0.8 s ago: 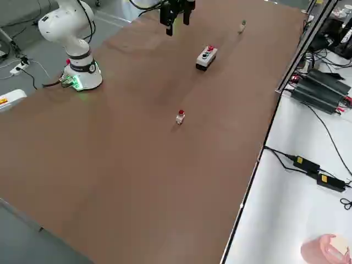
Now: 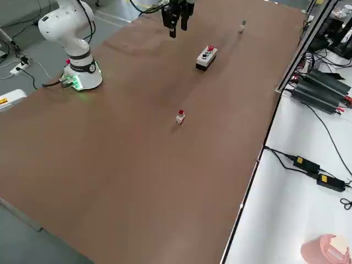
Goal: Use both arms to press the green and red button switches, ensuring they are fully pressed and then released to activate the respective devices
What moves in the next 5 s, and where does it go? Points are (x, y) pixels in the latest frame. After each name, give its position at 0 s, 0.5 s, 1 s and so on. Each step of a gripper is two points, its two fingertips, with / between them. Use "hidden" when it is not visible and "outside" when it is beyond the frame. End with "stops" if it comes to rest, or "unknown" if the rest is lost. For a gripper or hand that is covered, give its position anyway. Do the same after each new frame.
robot's left gripper: outside outside outside (247, 7)/(247, 7) (247, 16)/(247, 16) (246, 21)/(246, 21) stops
robot's right gripper: (173, 37)/(183, 30) (182, 50)/(182, 50) (185, 70)/(185, 70) (188, 88)/(188, 88) (189, 99)/(189, 99) (188, 107)/(188, 107) (187, 110)/(187, 110) (187, 113)/(187, 113) stops

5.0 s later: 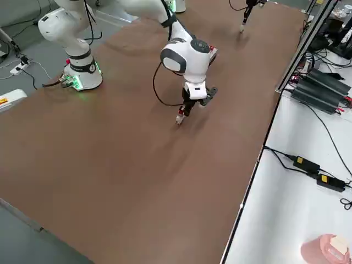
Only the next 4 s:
robot's left gripper: (245, 22)/(245, 22) (245, 21)/(245, 20) (249, 15)/(249, 15) outside outside outside outside stops
robot's right gripper: (187, 114)/(187, 114) (186, 115)/(187, 115) (188, 115)/(188, 115) (188, 114)/(188, 114) (187, 110)/(191, 105) (186, 100)/(197, 90) (179, 78)/(192, 69) (170, 52)/(184, 43) (169, 34)/(184, 25)

